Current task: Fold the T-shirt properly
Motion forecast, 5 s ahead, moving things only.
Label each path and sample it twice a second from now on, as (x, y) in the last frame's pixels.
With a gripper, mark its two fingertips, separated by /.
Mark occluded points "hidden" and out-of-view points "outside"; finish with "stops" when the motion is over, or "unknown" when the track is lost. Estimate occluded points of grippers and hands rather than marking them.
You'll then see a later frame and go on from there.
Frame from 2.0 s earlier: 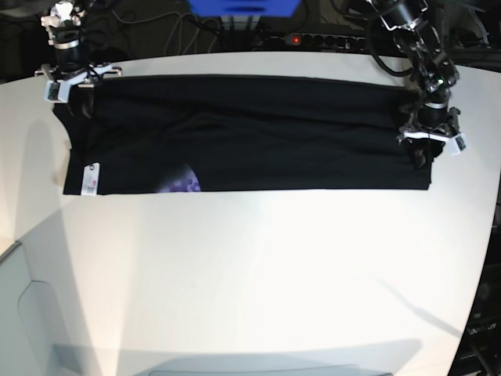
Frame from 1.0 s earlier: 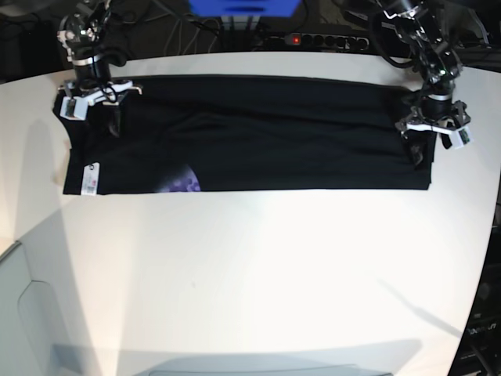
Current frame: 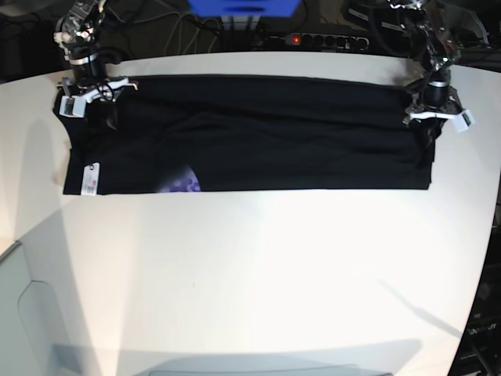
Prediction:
black printed T-shirt: (244, 135) (231, 136) (218, 138) (207, 139) (198, 139) (190, 139) (190, 139) (189, 138) (185, 136) stops
robot's left gripper: (429, 140)/(419, 146) (429, 154)/(426, 156) (380, 174)/(377, 174) (253, 149)/(249, 147) (224, 145)/(220, 143) (207, 148)/(204, 146) (219, 151)/(195, 134) (218, 148)/(182, 121) (181, 130)/(153, 97) (179, 136)/(148, 107) (203, 157)/(174, 132)
robot's right gripper: (119, 128)/(100, 127) (117, 131)/(100, 129) (116, 133)/(98, 132) (116, 133)/(98, 132) (116, 133)/(98, 132) (116, 133)/(98, 132) (116, 134)/(96, 134) (67, 156)/(45, 151) (53, 153)/(32, 147) (58, 147)/(35, 141) (56, 149)/(34, 143)

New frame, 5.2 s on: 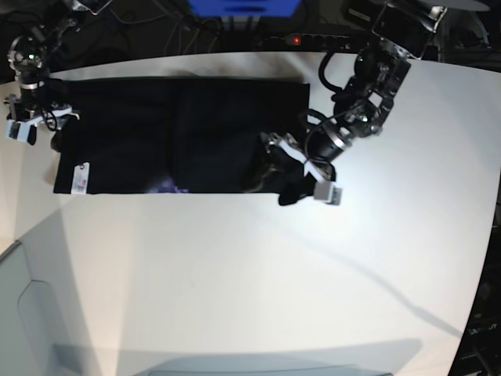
black printed T-shirt: (183, 136) (183, 136) (180, 136) (180, 136) (184, 135) (195, 134) (222, 136) (244, 136) (267, 136) (277, 136) (277, 136)
robot's left gripper: (275, 199)/(242, 183) (350, 195)/(317, 192) (377, 186)/(346, 188) (379, 185)/(347, 187) (379, 184)/(348, 186) (378, 168)/(348, 173) (354, 169)/(324, 172) (339, 171)/(310, 174) (339, 169)/(310, 172) (350, 155)/(319, 157) (369, 127)/(349, 129)
robot's right gripper: (60, 151)/(37, 145) (71, 161)/(47, 157) (84, 157)/(62, 153) (80, 156)/(66, 152) (84, 155)/(81, 154) (100, 164)/(96, 165) (166, 174)/(162, 175) (245, 172)/(242, 175) (310, 152)/(307, 156) (310, 155)/(307, 159) (310, 160)/(308, 164)

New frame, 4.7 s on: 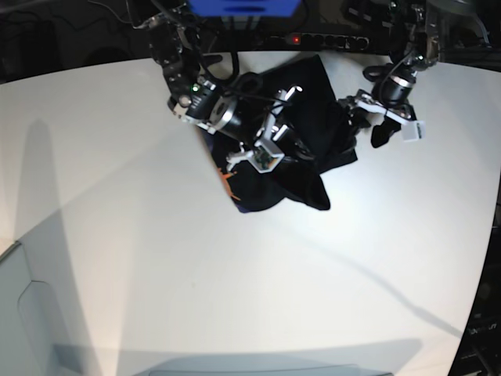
robot's left gripper: (372, 144)/(341, 147) (348, 130)/(348, 130) (341, 145)/(341, 145) (337, 159)/(337, 159) (343, 157)/(342, 157) (342, 158)/(342, 158) (342, 158)/(342, 158) (346, 162)/(346, 162) (393, 144)/(393, 144) (436, 143)/(436, 143) (436, 142)/(436, 142)
robot's right gripper: (310, 155)/(307, 158) (311, 159)/(309, 163) (318, 167)/(315, 171) (334, 160)/(332, 164) (306, 168)/(304, 171) (327, 153)/(325, 156) (319, 153)/(317, 156) (326, 149)/(307, 179) (276, 155)/(252, 180) (277, 113)/(257, 139) (312, 47)/(304, 78)

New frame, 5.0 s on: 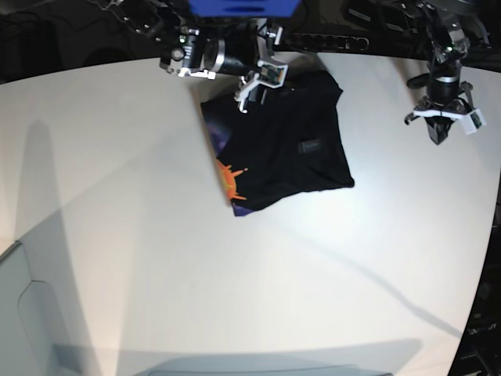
black printed T-shirt: (278, 140) (278, 140) (278, 140) (279, 142) (274, 150) (235, 170) (187, 160) (177, 158) (177, 158) (183, 151) (187, 148)
robot's left gripper: (436, 142)/(436, 142) (435, 146)/(422, 156) (342, 128)/(324, 136) (340, 132)/(323, 141) (330, 148)/(327, 149) (269, 198)/(265, 195) (184, 183)/(184, 178) (182, 182)/(182, 177) (183, 181)/(183, 176) (189, 201)/(190, 172) (212, 224)/(209, 193)
robot's right gripper: (312, 47)/(304, 78) (265, 112)/(247, 141) (215, 149)/(191, 174) (213, 149)/(189, 173) (150, 189)/(121, 203) (98, 183)/(68, 190) (74, 171)/(46, 172) (73, 168)/(45, 169) (75, 169)/(46, 170) (87, 173)/(58, 175) (88, 174)/(59, 177)

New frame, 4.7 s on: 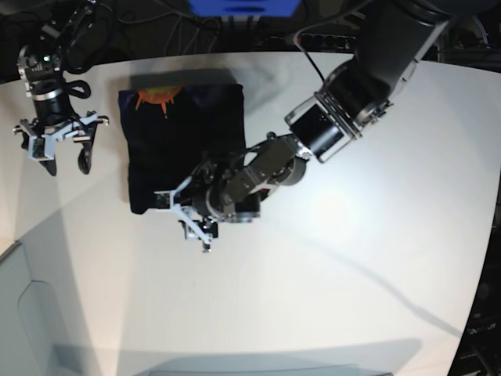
robot's left gripper: (193, 203)/(194, 174) (209, 221)/(206, 190) (188, 233)/(185, 200) (353, 281)/(326, 259) (464, 183)/(435, 178) (469, 166)/(441, 162) (468, 160)/(440, 156) (471, 146)/(443, 143) (472, 127)/(445, 125) (442, 62)/(441, 62) (434, 36)/(434, 36)
robot's right gripper: (89, 173)/(60, 175) (92, 174)/(63, 176) (97, 174)/(68, 176) (115, 163)/(114, 163) (202, 131)/(201, 131) (210, 111)/(209, 112) (195, 135)/(194, 136) (160, 124)/(159, 125) (140, 134)/(140, 134) (98, 109)/(97, 109) (130, 92)/(130, 92)

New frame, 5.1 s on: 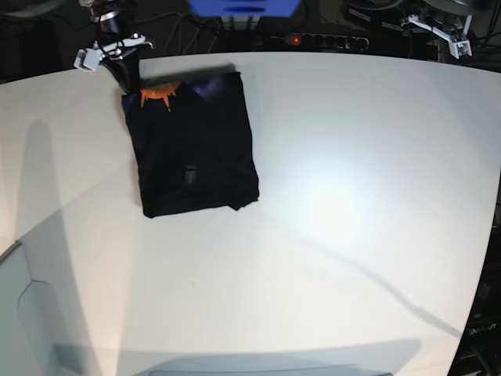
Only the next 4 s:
robot's left gripper: (434, 35)/(434, 35) (448, 40)/(448, 40) (445, 37)/(445, 37) (446, 37)/(446, 37) (447, 39)/(447, 39) (431, 24)/(431, 24) (374, 14)/(374, 14) (325, 6)/(325, 6) (322, 6)/(321, 6)
robot's right gripper: (135, 92)/(134, 92) (110, 91)/(109, 91) (118, 111)/(118, 110) (127, 107)/(126, 107) (135, 102)/(134, 102) (92, 74)/(91, 74) (102, 22)/(101, 21) outside outside

